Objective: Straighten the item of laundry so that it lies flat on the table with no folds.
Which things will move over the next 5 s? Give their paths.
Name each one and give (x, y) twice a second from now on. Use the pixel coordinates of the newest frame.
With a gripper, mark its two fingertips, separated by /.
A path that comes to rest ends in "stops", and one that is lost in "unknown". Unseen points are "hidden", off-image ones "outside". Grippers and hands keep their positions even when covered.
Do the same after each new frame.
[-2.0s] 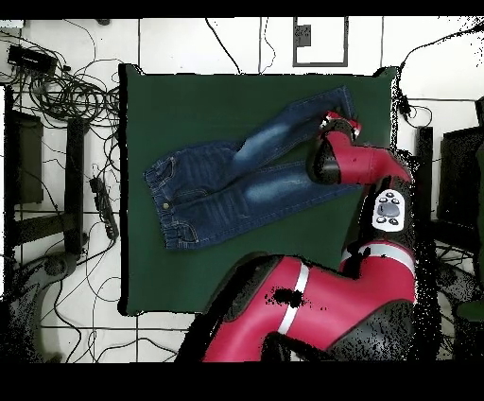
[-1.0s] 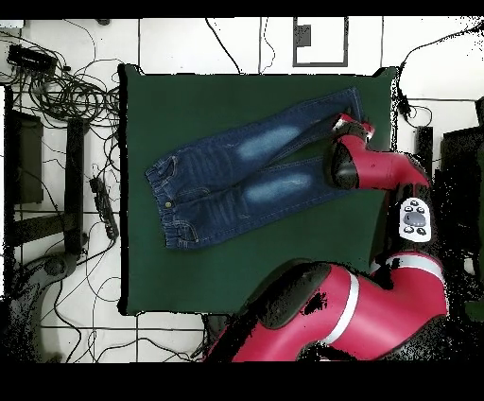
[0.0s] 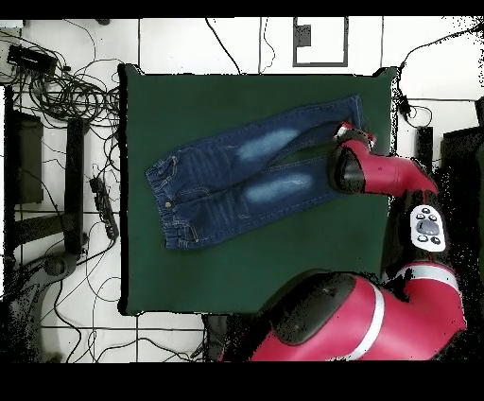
gripper: (353, 120)/(365, 127) (350, 154)/(362, 162) (349, 160)/(360, 168) (348, 155)/(360, 163) (353, 147)/(365, 155) (357, 138)/(368, 145) (357, 137)/(368, 145) (358, 135)/(369, 144) (357, 138)/(369, 144) stops

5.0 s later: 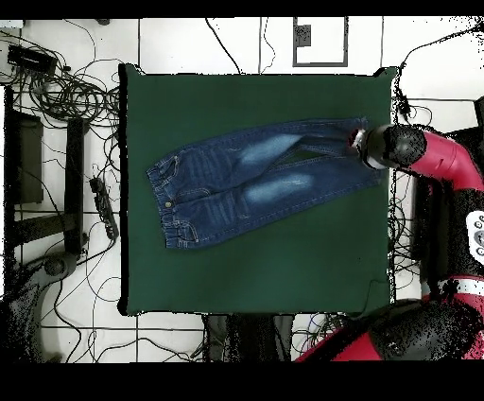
gripper: (355, 139)/(368, 143) (354, 136)/(368, 140) (350, 128)/(365, 130) (344, 124)/(359, 125) (342, 120)/(357, 121) (343, 115)/(358, 116) (343, 113)/(358, 114) (341, 112)/(356, 111) (335, 111)/(350, 110) (324, 120)/(340, 118) (330, 126)/(347, 124)

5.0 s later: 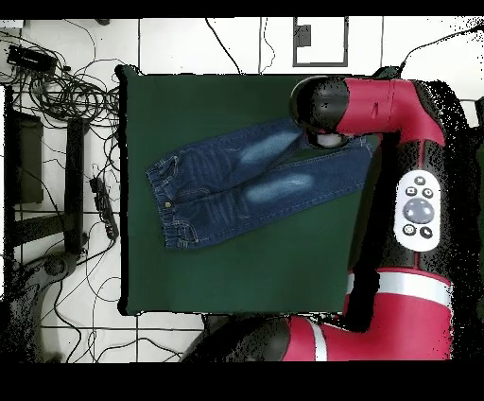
gripper: (328, 128)/(345, 127) (311, 144)/(327, 149) (300, 145)/(315, 150) (287, 147)/(301, 153) (276, 156)/(289, 162) (268, 161)/(280, 167) (259, 158)/(271, 165) (258, 152)/(270, 159) (259, 148)/(271, 154) (258, 144)/(270, 151) (258, 140)/(270, 147)

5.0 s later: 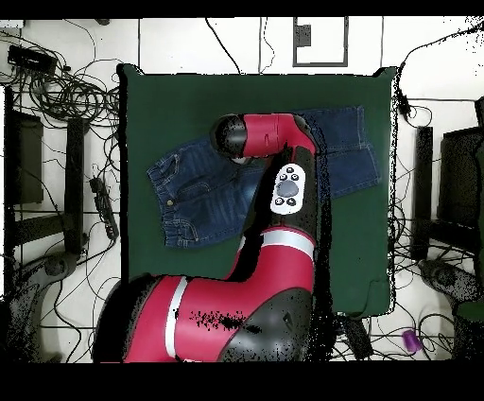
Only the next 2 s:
gripper: (258, 140)/(270, 147) (266, 140)/(278, 148) (280, 130)/(292, 138) (280, 119)/(291, 127) (279, 118)/(291, 127)

